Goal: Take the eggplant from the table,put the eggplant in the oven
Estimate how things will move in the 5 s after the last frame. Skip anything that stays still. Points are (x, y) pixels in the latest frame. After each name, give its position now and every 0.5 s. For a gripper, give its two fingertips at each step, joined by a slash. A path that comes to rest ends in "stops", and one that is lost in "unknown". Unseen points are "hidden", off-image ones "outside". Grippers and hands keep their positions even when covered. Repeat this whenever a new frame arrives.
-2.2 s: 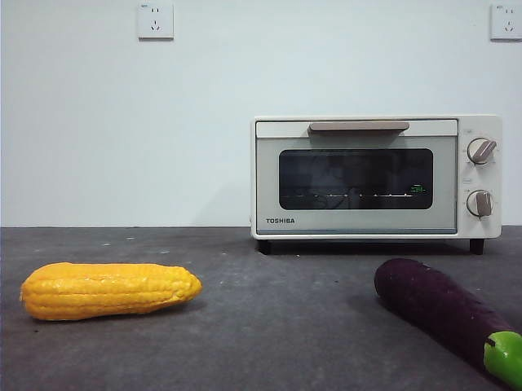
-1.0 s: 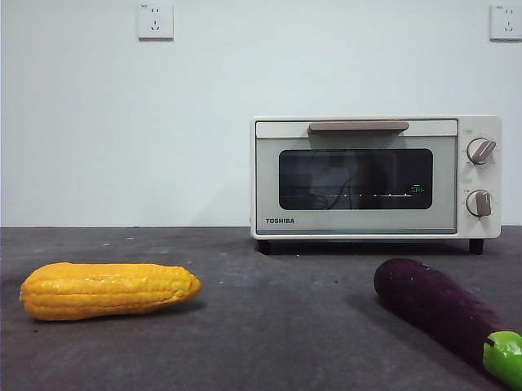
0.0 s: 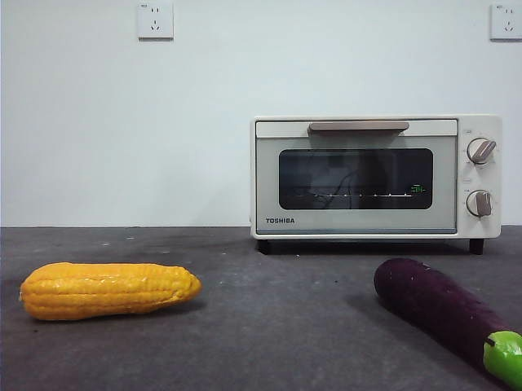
oven door with glass window: (356, 177) (356, 177) (356, 177) (356, 177) (356, 177) (356, 177) (356, 177) (356, 177) (359, 177) (365, 185) (374, 208)
left gripper: outside outside outside outside (320, 55)/(323, 51) (333, 106)/(335, 102) (338, 121)/(340, 118) (343, 121)/(345, 118) (367, 125)/(371, 121) (413, 135)/(417, 130) (459, 144)/(464, 139)

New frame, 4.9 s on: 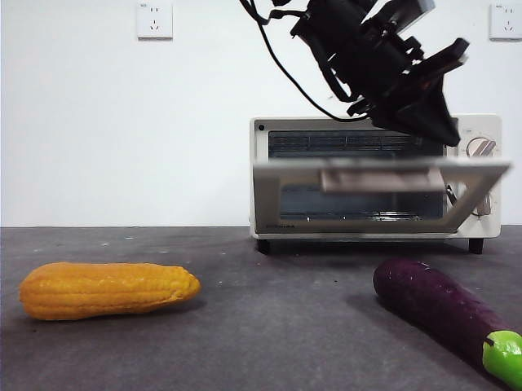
oven door with glass window: (371, 196) (381, 236) (381, 241) stops
left gripper: (455, 145)/(459, 140) (442, 124)/(446, 119) (394, 90)/(398, 85) outside outside outside outside (63, 7)/(67, 2) outside outside outside
right gripper: outside outside outside outside outside outside outside outside (418, 212)/(520, 251) (418, 294)/(520, 312) (459, 340)/(520, 336)

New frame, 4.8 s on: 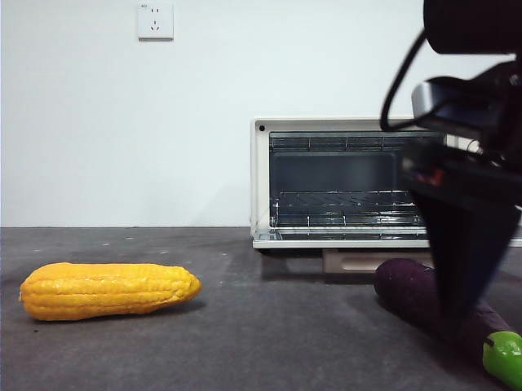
purple eggplant: (454, 318) (454, 318) (453, 317) (398, 303) (352, 150) (366, 169) (371, 170) (384, 167) (381, 186) (387, 186) (387, 186)
right gripper: (449, 337)/(520, 336) (477, 345)/(520, 337) (484, 347)/(516, 337) (430, 328)/(465, 326) (370, 160)/(397, 166) (376, 176)/(396, 182) (373, 175)/(389, 181) (377, 174)/(393, 181) (366, 166)/(400, 184) (373, 140)/(408, 160) (394, 37)/(432, 64)

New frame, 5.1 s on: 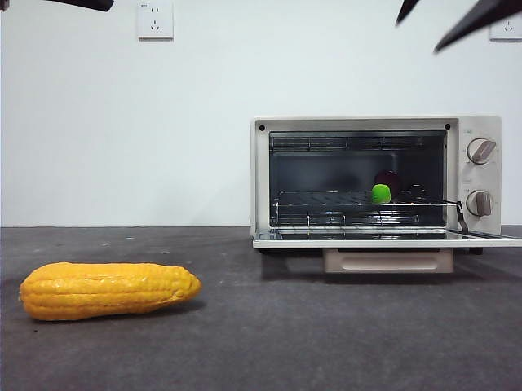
purple eggplant: (387, 186) (387, 186) (387, 186) (387, 186) (387, 186) (387, 186) (387, 186) (387, 186) (385, 181) (399, 186) (398, 187)
oven door with glass window: (381, 241) (381, 241) (381, 241) (381, 241) (381, 241) (381, 241) (381, 241) (381, 240) (379, 226) (381, 241) (381, 241)
left gripper: (108, 10)/(113, 3) (116, 6)/(120, 1) (116, 6)/(120, 1) (123, 11)/(128, 5) (183, 131)/(187, 125) (223, 228)/(226, 223) (245, 254)/(248, 249) (252, 250)/(254, 246) (254, 235)/(256, 230) (248, 210)/(251, 206) (253, 250)/(256, 246)

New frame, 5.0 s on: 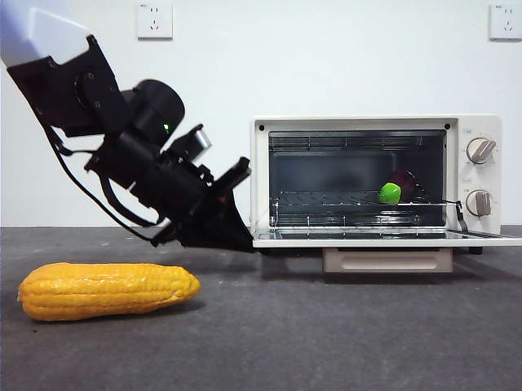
purple eggplant: (398, 187) (394, 177) (371, 180) stops
oven door with glass window: (381, 241) (376, 209) (356, 177) stops
left gripper: (254, 252)/(256, 248) (274, 232)/(277, 228) (274, 155)/(277, 150) (283, 129)/(285, 125) (259, 46)/(261, 42) outside outside outside outside outside outside

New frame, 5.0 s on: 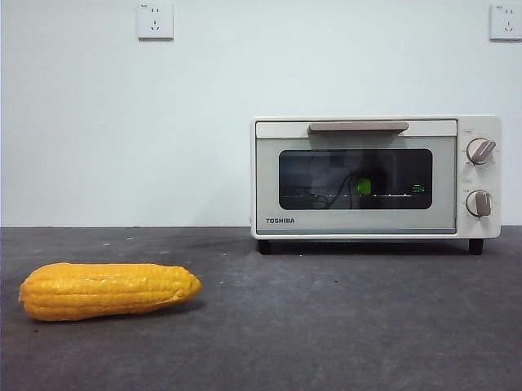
right gripper: outside outside (498, 28)/(505, 32) (449, 51)/(455, 55) (424, 28)/(429, 31) (424, 28)/(429, 31) (424, 28)/(429, 31) (424, 28)/(429, 31) (429, 21)/(434, 24) (440, 7)/(445, 10) outside

